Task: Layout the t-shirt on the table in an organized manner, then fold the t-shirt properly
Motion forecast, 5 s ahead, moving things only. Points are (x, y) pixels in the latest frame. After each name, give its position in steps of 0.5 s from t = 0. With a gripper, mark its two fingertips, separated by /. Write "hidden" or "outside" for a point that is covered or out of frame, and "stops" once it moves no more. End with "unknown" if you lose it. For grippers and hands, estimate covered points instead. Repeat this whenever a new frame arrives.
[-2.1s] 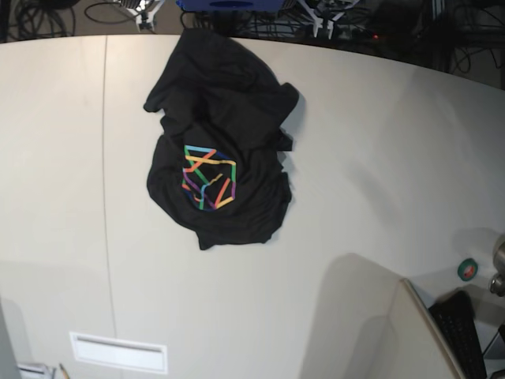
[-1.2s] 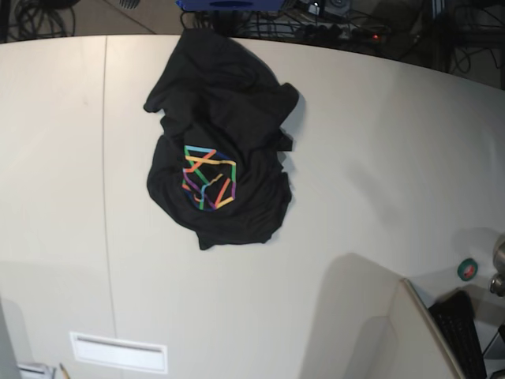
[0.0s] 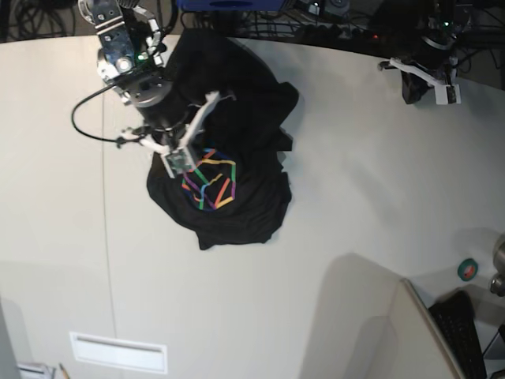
black t-shirt: (221, 144) (221, 144) (220, 149) (198, 165) (163, 182) (158, 184) (152, 185) (156, 183) (174, 176) (195, 168) (213, 165)
robot's left gripper: (408, 102)/(408, 102) (433, 106)/(410, 110) (430, 111)/(402, 118) (414, 117)/(386, 122) (414, 122)/(386, 127) (328, 140)/(297, 138) (263, 157)/(231, 151) (307, 169)/(304, 169) (346, 147)/(343, 147) (372, 152)/(369, 152) (397, 208)/(394, 208)
robot's right gripper: (196, 162)/(196, 162) (280, 133)/(251, 147) (265, 156)/(264, 156) (102, 236)/(101, 236) (12, 221)/outside (129, 181)/(94, 180) (126, 167)/(111, 166) (23, 175)/(22, 174) (3, 136)/(2, 136) outside outside

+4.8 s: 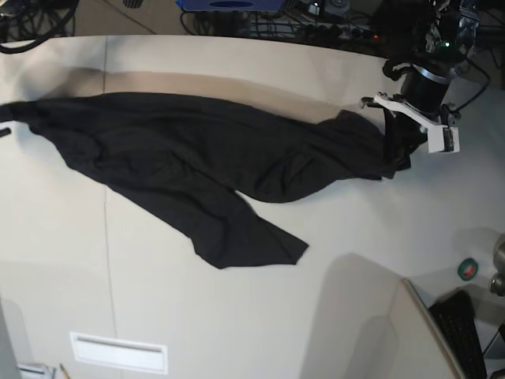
black t-shirt: (209, 162) (219, 170) (221, 163) (220, 161) (218, 159) (216, 156) (216, 156) (216, 156) (219, 156) (219, 162) (219, 175)
robot's left gripper: (392, 160)/(389, 160) (375, 252)/(372, 252) (390, 159)/(387, 159) (395, 125)/(392, 124) (395, 125)/(393, 124) (399, 129)/(397, 129) (402, 131)/(399, 131) (402, 131)/(399, 131) (409, 134)/(406, 134) (429, 158)/(427, 159) (419, 150)/(417, 150)
robot's right gripper: outside outside (117, 154)/(92, 156) (151, 145)/(125, 157) (136, 142)/(135, 142) (128, 138)/(117, 142) (113, 138)/(107, 140) (128, 140)/(108, 147) (106, 163)/(106, 163) (53, 206)/(53, 206) (52, 211)/(36, 213)

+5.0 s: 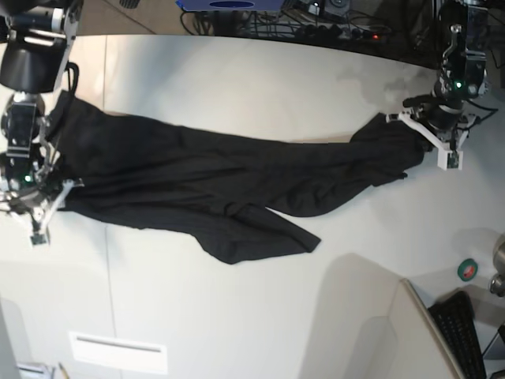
black t-shirt: (219, 175) (221, 175) (221, 176) (222, 176) (220, 169) (218, 162) (216, 158) (213, 165) (208, 172) (207, 167) (207, 167)
robot's left gripper: (419, 150)/(417, 150) (419, 146)/(417, 146) (419, 146)/(417, 146) (421, 146)/(418, 146) (416, 144)/(414, 144) (418, 139)/(416, 139) (418, 139)/(416, 138) (403, 151)/(401, 151) (400, 143)/(398, 143) (402, 136)/(399, 136) (403, 136)/(400, 136)
robot's right gripper: (52, 211)/(36, 213) (89, 170)/(65, 177) (119, 178)/(95, 187) (102, 186)/(100, 187) (90, 141)/(88, 142) (66, 135)/(39, 138) (40, 122)/(26, 119) (17, 155)/(17, 155) (13, 127)/(12, 127) (33, 113)/(15, 115) (61, 144)/(41, 147)

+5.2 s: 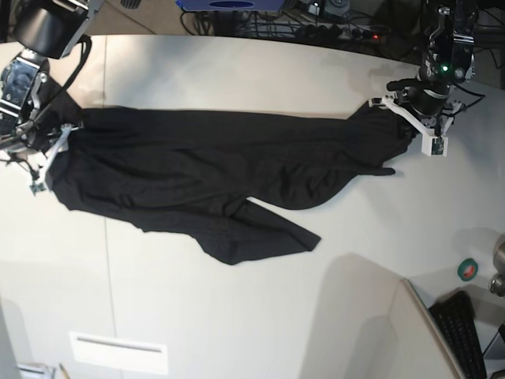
black t-shirt: (207, 167) (207, 167) (207, 167) (207, 167) (207, 167) (207, 165) (202, 156) (200, 153) stops
robot's left gripper: (403, 136)/(400, 136) (403, 136)/(400, 136) (403, 136)/(400, 136) (403, 137)/(400, 137) (402, 136)/(400, 136) (403, 135)/(400, 135) (403, 132)/(400, 132) (403, 131)/(400, 131) (416, 111)/(399, 111) (454, 152)/(417, 160) (391, 203)/(357, 199)
robot's right gripper: (62, 150)/(43, 153) (74, 149)/(54, 152) (47, 142)/(46, 142) (78, 143)/(53, 147) (88, 143)/(65, 146) (51, 130)/(50, 130) (75, 79)/(74, 79) (77, 82)/(54, 86) (107, 117)/(86, 122) (111, 113)/(91, 118) (111, 114)/(91, 118)

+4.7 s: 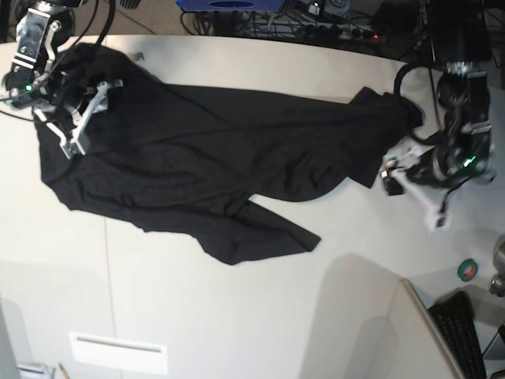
black t-shirt: (200, 152) (200, 152) (200, 152) (201, 154) (201, 173) (197, 214) (197, 223) (199, 215) stops
robot's left gripper: (421, 184)/(384, 187) (380, 193)/(345, 189) (373, 184)/(359, 183) (359, 179)/(358, 179) (360, 219)/(360, 219) (379, 328)/(378, 328) (408, 194)/(407, 194) (403, 159)/(402, 159) (402, 159)/(401, 159) stops
robot's right gripper: (111, 114)/(90, 118) (111, 114)/(90, 118) (105, 114)/(85, 119) (110, 130)/(90, 133) (96, 163)/(95, 163) (58, 212)/(57, 212) (57, 189)/(56, 189) (66, 216)/(65, 216) (68, 182)/(57, 182) (72, 181)/(72, 181) (68, 133)/(68, 133)

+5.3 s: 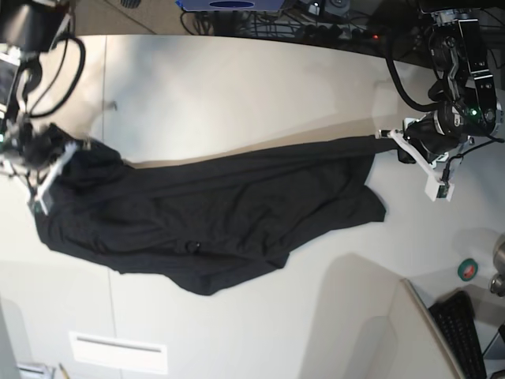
black t-shirt: (199, 214) (199, 214) (196, 204) (194, 195) (192, 187) (195, 185) stops
robot's left gripper: (400, 158)/(399, 158) (400, 157)/(399, 157) (399, 150)/(398, 150) (409, 137)/(408, 137) (407, 131)/(406, 131) (403, 108)/(402, 108) (430, 112)/(381, 103) (425, 104)/(396, 120) (390, 108)/(359, 119) (373, 99)/(373, 99) (373, 119)/(372, 119)
robot's right gripper: (65, 173)/(65, 173) (89, 175)/(88, 175) (88, 129)/(88, 129) (60, 91)/(60, 91) (28, 106)/(9, 97) (28, 101)/(10, 91) (28, 100)/(11, 90) (29, 99)/(12, 90) (30, 100)/(12, 91) (26, 106)/(10, 96) (42, 96)/(25, 87)

